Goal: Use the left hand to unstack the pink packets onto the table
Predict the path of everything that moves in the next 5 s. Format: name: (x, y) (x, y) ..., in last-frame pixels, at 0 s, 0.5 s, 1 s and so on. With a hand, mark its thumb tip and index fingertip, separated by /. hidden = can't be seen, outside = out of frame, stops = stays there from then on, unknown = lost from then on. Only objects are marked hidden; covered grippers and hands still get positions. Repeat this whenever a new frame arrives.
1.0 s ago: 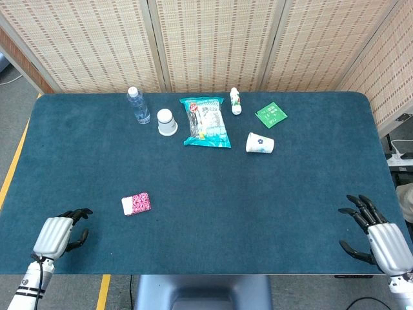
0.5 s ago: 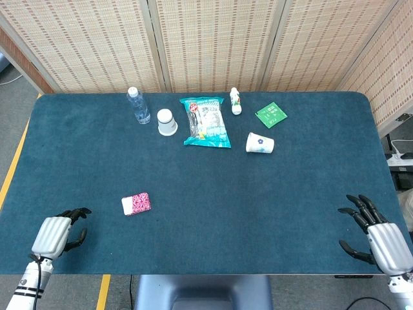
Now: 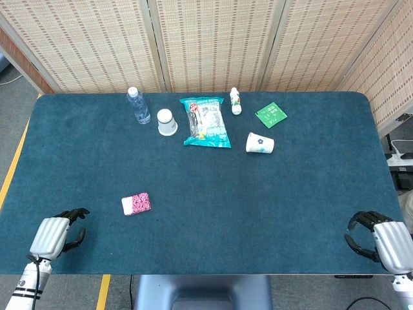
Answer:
pink patterned packet: (136, 204) (136, 204) (136, 204) (136, 204) (136, 204) (136, 204) (136, 204) (136, 204) (136, 204) (122, 205) (88, 207)
left robot hand: (84, 229)/(89, 212) (87, 231)/(91, 207) (112, 220)/(116, 187) (130, 212)/(136, 188) (141, 216)/(145, 191) (136, 216)/(136, 192) (135, 215)/(132, 192) (137, 215)/(133, 193) (137, 215)/(133, 192) (121, 216)/(119, 193) (87, 219)/(85, 196)
right robot hand: (345, 236)/(349, 229) (361, 228)/(367, 230) (359, 227)/(366, 230) (359, 228)/(365, 230) (359, 228)/(365, 230) (358, 228)/(365, 230) stops

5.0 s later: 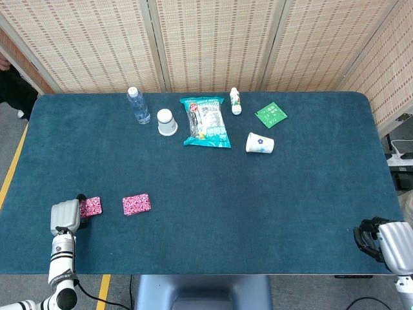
pink patterned packet: (136, 205) (136, 205) (136, 205) (136, 205) (136, 205) (136, 205) (136, 205) (134, 205) (123, 209) (96, 223) (94, 228)
left robot hand: (87, 219)/(85, 196) (88, 219)/(85, 195) (101, 217)/(97, 189) (128, 216)/(127, 190) (132, 216)/(127, 192) (136, 216)/(131, 193) (139, 215)/(133, 193) (135, 215)/(130, 193) (122, 220)/(117, 197) (96, 234)/(91, 212) (94, 239)/(88, 217)

